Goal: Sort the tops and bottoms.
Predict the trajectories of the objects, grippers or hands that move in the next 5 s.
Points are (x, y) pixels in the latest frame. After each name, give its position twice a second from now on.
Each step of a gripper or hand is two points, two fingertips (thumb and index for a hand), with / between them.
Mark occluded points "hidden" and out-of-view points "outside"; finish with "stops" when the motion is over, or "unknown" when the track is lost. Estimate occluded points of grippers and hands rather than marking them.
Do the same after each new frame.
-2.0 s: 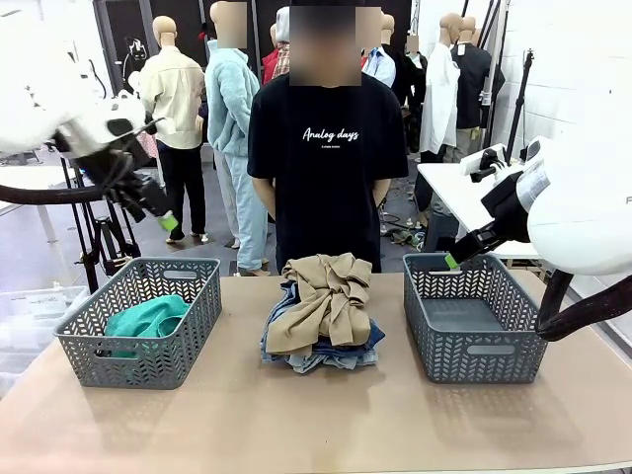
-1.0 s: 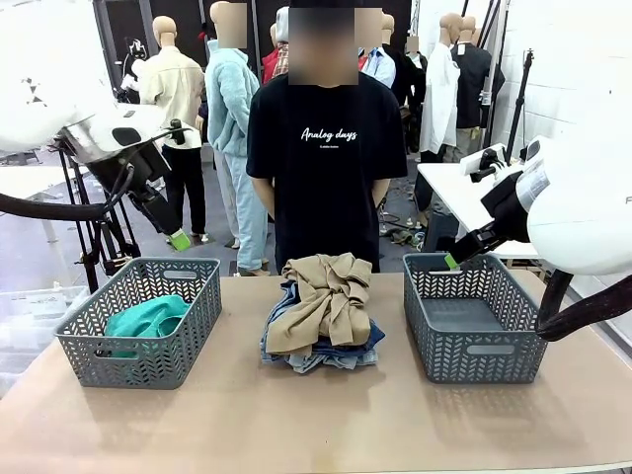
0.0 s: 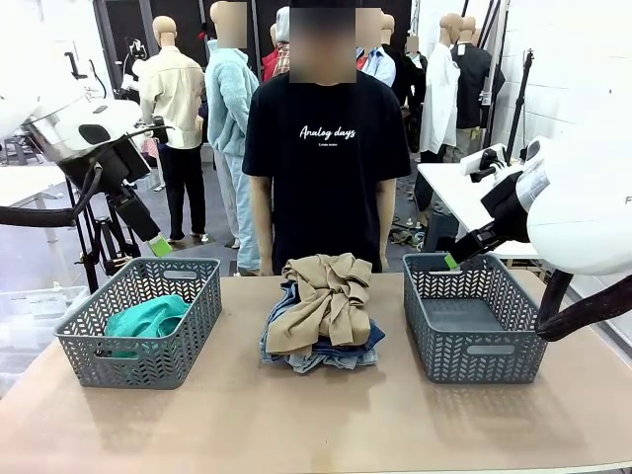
robot's right gripper: (487, 248)/(449, 263) (449, 249)/(415, 259) (425, 244)/(392, 252) (423, 235)/(389, 244) (390, 229)/(358, 239) (353, 259)/(322, 270) (351, 263)/(320, 274) (352, 253)/(322, 266) (350, 262)/(320, 275) (349, 272)/(319, 286) (347, 280)/(323, 291)

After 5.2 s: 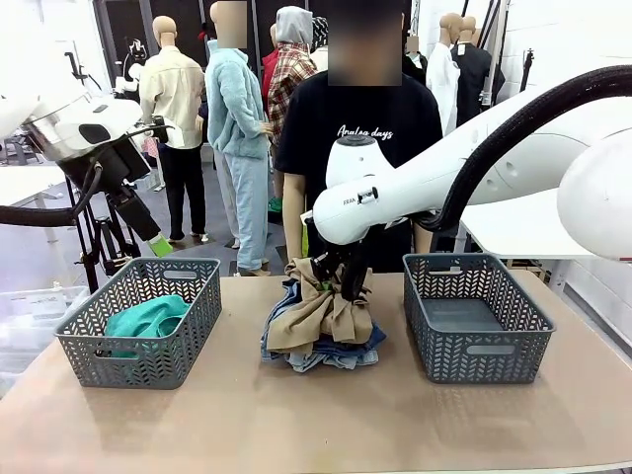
tan garment: (323, 305) (324, 305) (323, 297) (323, 285) (325, 258) (330, 221) (336, 180) stops
robot's right gripper: (344, 282)/(326, 290) (338, 285)/(334, 287) (334, 263)/(331, 264) (335, 203)/(332, 204) (335, 215)/(332, 216) (354, 120)/(351, 121) (350, 85)/(346, 86) stops

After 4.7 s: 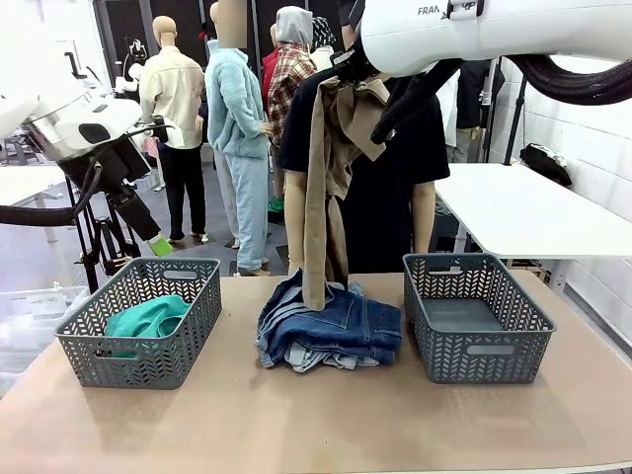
tan garment: (334, 177) (334, 177) (334, 177) (334, 177) (334, 177) (334, 177) (334, 177) (334, 177) (334, 177) (296, 180) (227, 186)
human hand on the left: outside outside (233, 274)/(226, 276) (158, 213)/(154, 217) (148, 202)/(153, 217) (146, 200)/(156, 220) (147, 202)/(159, 222) (149, 202)/(161, 222) (152, 202)/(164, 222) stops
robot's left gripper: (165, 252)/(152, 233) (165, 252)/(152, 233) (165, 252)/(152, 233) (165, 252)/(152, 233) (165, 252)/(152, 233) (165, 252)/(152, 233) (162, 248)/(148, 229) (98, 231)/(83, 215) (44, 211)/(27, 189) stops
robot's right gripper: (349, 88)/(345, 89) (349, 88)/(345, 89) (349, 88)/(345, 89) (349, 88)/(345, 89) (349, 88)/(345, 89) (349, 88)/(345, 89) (349, 88)/(345, 89) (349, 88)/(345, 89) (349, 88)/(345, 89) (330, 98)/(326, 98) (214, 78)/(210, 78)

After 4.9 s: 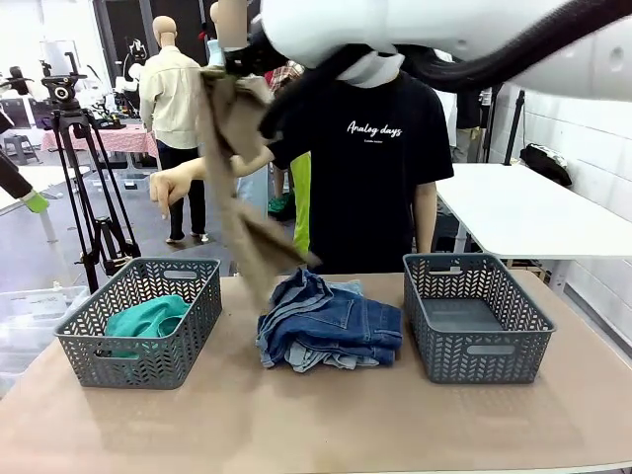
tan garment: (245, 185) (178, 192) (196, 191) (177, 172) (141, 155) (133, 234) (129, 264) (131, 274) (134, 286) (138, 297) (140, 303)
human hand on the left: (154, 199)/(165, 218) (154, 197)/(165, 216) (168, 200)/(178, 216) (234, 226)/(243, 234) (282, 262)/(290, 267) (291, 274)/(294, 280) (292, 279)/(294, 287) outside outside outside outside
robot's right gripper: (233, 81)/(229, 80) (193, 71)/(189, 70) (194, 77)/(190, 76) (172, 65)/(168, 64) (146, 34)/(141, 33) (139, 168)/(136, 167) (142, 195)/(139, 195) (146, 212)/(142, 212) (143, 262)/(140, 263) (146, 261)/(138, 263) (152, 231)/(128, 236)

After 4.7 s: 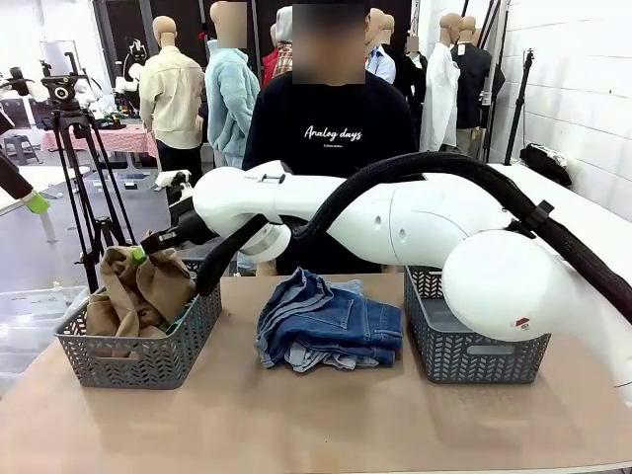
robot's right gripper: (150, 250)/(135, 253) (155, 229)/(126, 233) (160, 258)/(133, 270) (163, 221)/(139, 245) (172, 227)/(146, 249) (168, 222)/(142, 245) (168, 222)/(142, 245) (170, 218)/(144, 240) (218, 190)/(194, 206) (286, 213)/(267, 228) (285, 220)/(268, 238)

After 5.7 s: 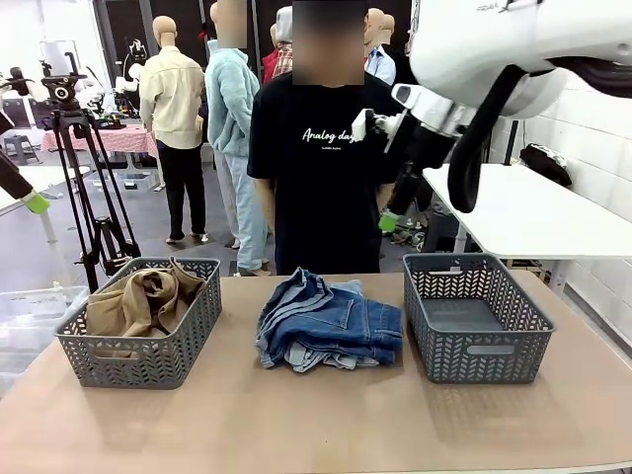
robot's left gripper: (42, 209)/(25, 188) (42, 209)/(25, 188) (87, 215)/(76, 192) (131, 254)/(126, 226) (149, 262)/(140, 230) (150, 262)/(141, 229) (150, 262)/(141, 229) (157, 265)/(148, 232) (199, 269)/(192, 238) (206, 275)/(199, 243) (206, 275)/(200, 243)
robot's right gripper: (393, 210)/(385, 229) (432, 231)/(429, 251) (431, 230)/(427, 249) (445, 216)/(438, 235) (446, 216)/(436, 235) (417, 221)/(407, 240) (376, 239)/(359, 255) (377, 236)/(360, 253) (385, 231)/(366, 245) stops

